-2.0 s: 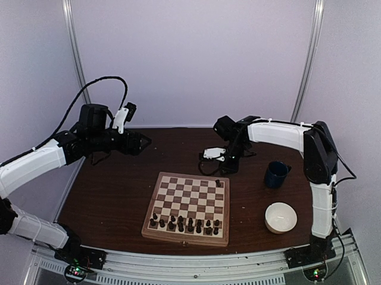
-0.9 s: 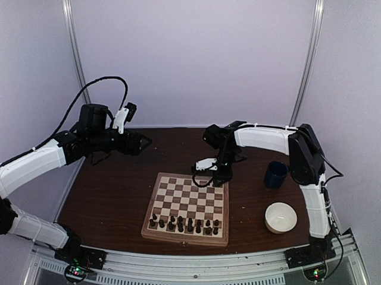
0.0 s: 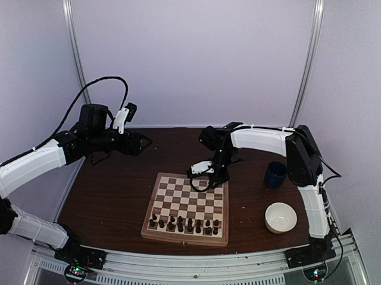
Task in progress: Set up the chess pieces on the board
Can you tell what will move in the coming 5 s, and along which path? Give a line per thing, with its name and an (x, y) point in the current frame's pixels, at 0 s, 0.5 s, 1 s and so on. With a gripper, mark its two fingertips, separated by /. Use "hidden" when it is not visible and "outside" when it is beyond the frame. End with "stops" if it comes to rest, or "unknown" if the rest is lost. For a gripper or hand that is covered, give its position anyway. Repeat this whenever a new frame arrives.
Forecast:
black chess pawn: (213, 186) (211, 190) (210, 192) (208, 192) (205, 186) (203, 181) (203, 181) (203, 180) (191, 178) (175, 185) (168, 202)
left gripper: (152, 142)/(151, 140) (153, 142)/(151, 140) (155, 144)/(153, 142) (165, 154)/(164, 151) (183, 178)/(183, 175) (198, 177)/(198, 174) (201, 180)/(201, 176) (203, 181)/(203, 177) (191, 179)/(193, 177) (174, 186)/(178, 185) (167, 203)/(170, 202)
right gripper: (210, 186)/(214, 188) (209, 190)/(212, 192) (209, 191)/(212, 194) (209, 191)/(211, 194) (206, 185)/(207, 189) (204, 180)/(206, 184) (204, 179)/(206, 184) (204, 179)/(206, 183) (215, 174)/(217, 178) (226, 171)/(227, 174) (226, 173)/(227, 176)

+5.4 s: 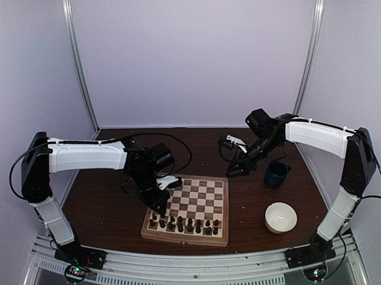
left gripper: (161, 215)/(165, 214) (162, 216)/(166, 216) (163, 217)/(167, 216) (165, 214)/(170, 214) (166, 211)/(171, 211) (166, 213)/(171, 214) (165, 216)/(171, 216) (164, 218)/(170, 218) (164, 219)/(169, 218) (164, 218)/(170, 218) (165, 217)/(173, 217)
right gripper: (226, 174)/(227, 177) (226, 174)/(227, 177) (226, 174)/(227, 177) (227, 173)/(228, 176) (237, 162)/(239, 165) (239, 160)/(241, 163) (239, 161)/(240, 164) stops

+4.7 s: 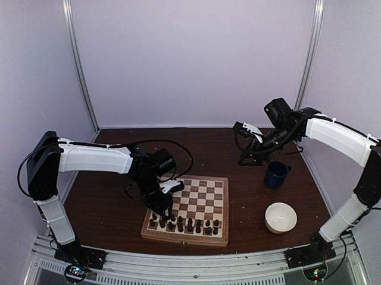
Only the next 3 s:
left gripper: (164, 218)/(170, 217) (165, 216)/(172, 217) (168, 212)/(172, 212) (174, 208)/(178, 207) (175, 214)/(179, 213) (174, 204)/(177, 204) (173, 183)/(177, 183)
right gripper: (238, 163)/(240, 166) (238, 163)/(239, 166) (237, 163)/(239, 166) (237, 164)/(239, 167) (237, 164)/(239, 167) (240, 157)/(242, 160) (244, 144)/(246, 147)

